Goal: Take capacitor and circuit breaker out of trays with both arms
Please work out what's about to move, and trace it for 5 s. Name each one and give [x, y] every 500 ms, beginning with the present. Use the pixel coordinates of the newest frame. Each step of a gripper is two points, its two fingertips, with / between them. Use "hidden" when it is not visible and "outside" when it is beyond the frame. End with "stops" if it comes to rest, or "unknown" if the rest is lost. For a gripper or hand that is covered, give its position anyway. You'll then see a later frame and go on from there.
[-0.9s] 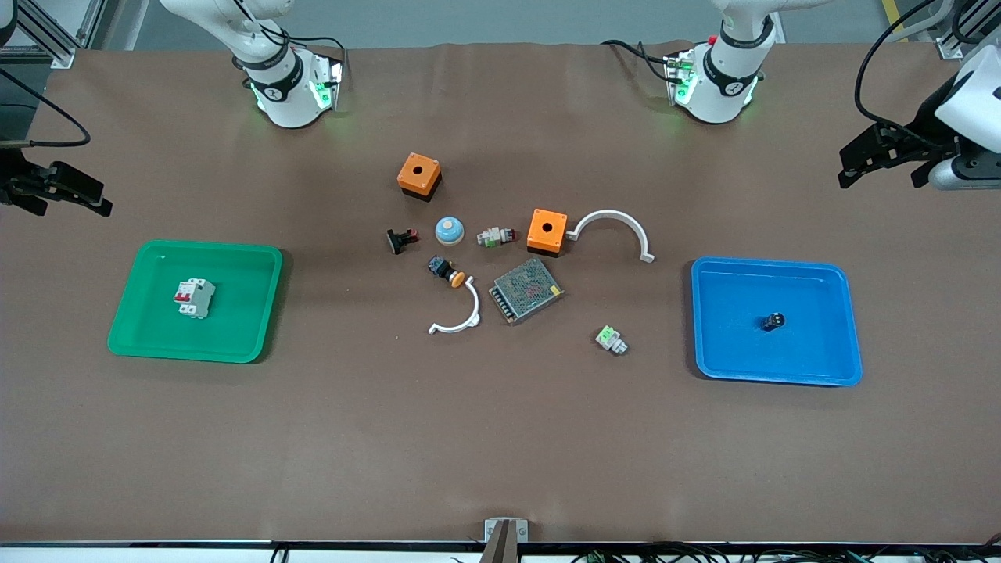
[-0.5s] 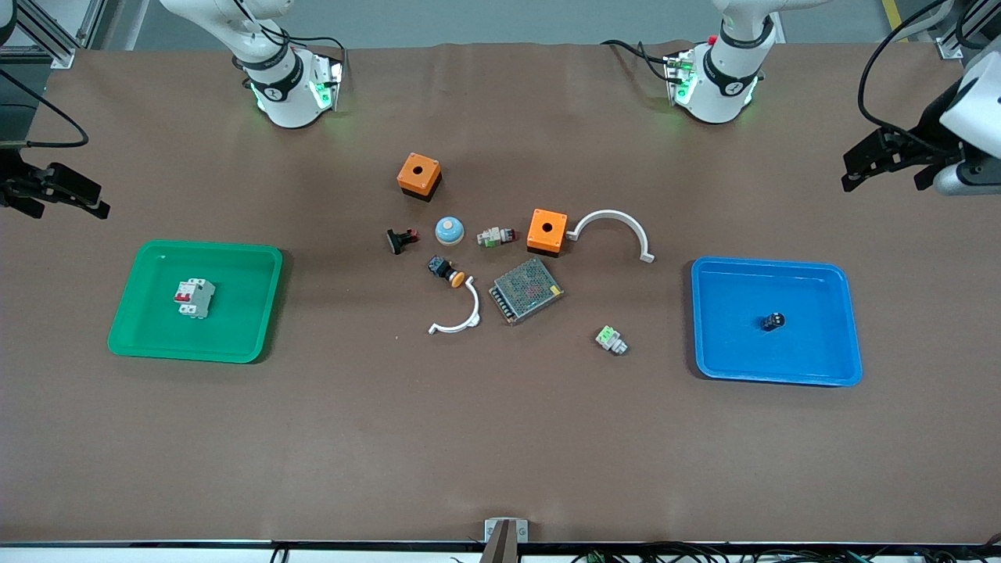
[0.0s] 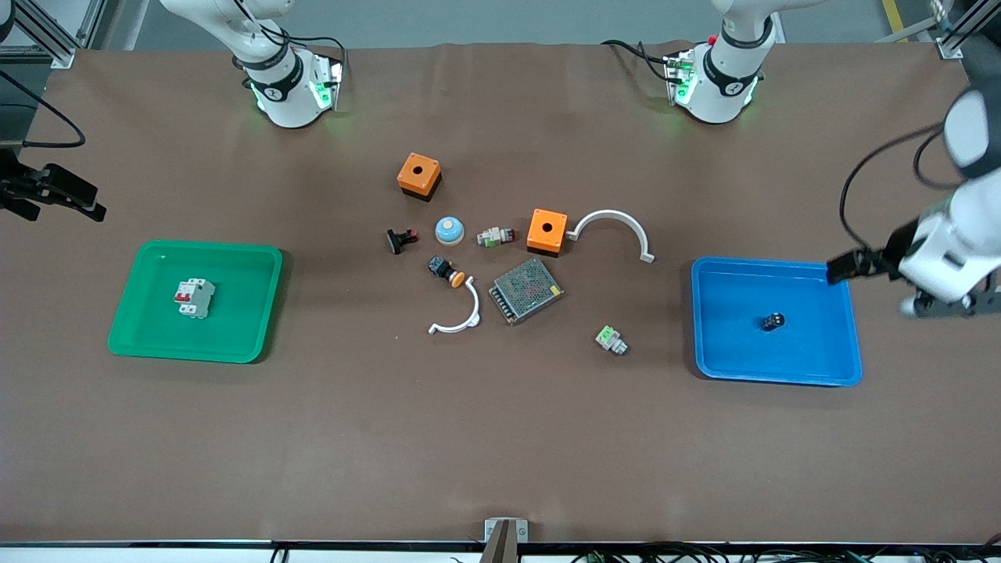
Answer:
white circuit breaker with red switches: [194, 297] [194, 297] [194, 297] [194, 297] [195, 297] [201, 300] [295, 303] [377, 303] [402, 304] [410, 305] [415, 305]
small black capacitor: [773, 322] [773, 322] [773, 322] [773, 322] [756, 319] [688, 298] [613, 279] [600, 286] [604, 288] [610, 287] [613, 286]
robot's left gripper: [831, 280]/[887, 276] [787, 327]/[830, 323] [763, 325]/[794, 322] [762, 323]/[781, 321] [754, 327]/[769, 326] [689, 298]/[704, 296] [615, 277]/[630, 273] [604, 287]/[617, 282] [604, 297]/[627, 287] [662, 325]/[705, 304] [766, 314]/[821, 301]
robot's right gripper: [40, 215]/[101, 216] [48, 262]/[102, 267] [113, 303]/[157, 309] [167, 297]/[206, 302] [183, 296]/[209, 299] [189, 298]/[206, 299] [284, 301]/[301, 303] [382, 296]/[399, 297] [405, 301]/[422, 302] [406, 303]/[425, 305] [357, 314]/[402, 318]

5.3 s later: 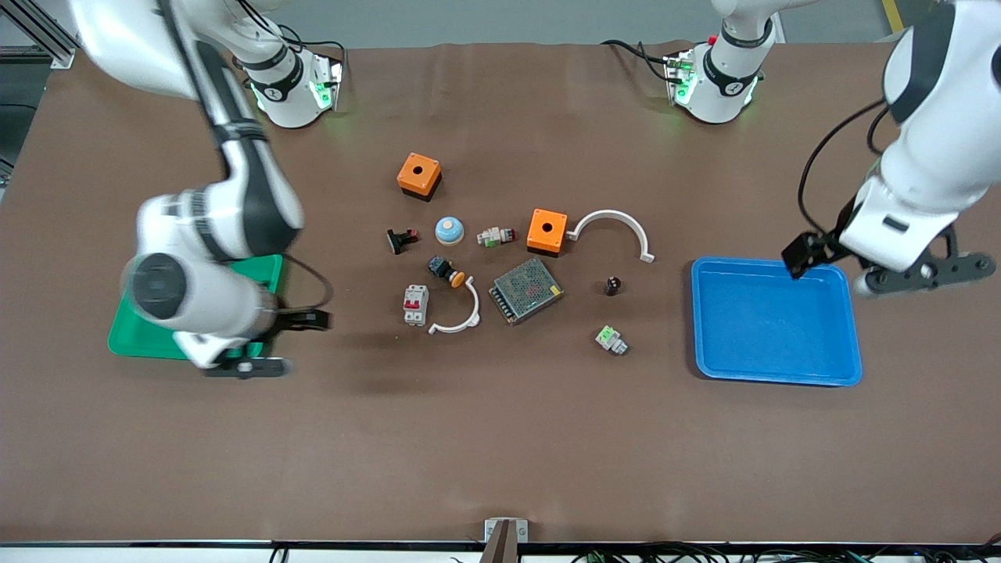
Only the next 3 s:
robot's left gripper: [795, 274]/[858, 264] [808, 204]/[879, 197] [834, 175]/[904, 170] [851, 160]/[923, 158] [864, 169]/[936, 167] stops
robot's right gripper: [273, 325]/[321, 325] [146, 299]/[200, 297] [70, 277]/[127, 278] [81, 274]/[139, 273] [97, 262]/[155, 259] [82, 226]/[142, 223] [66, 212]/[128, 210]

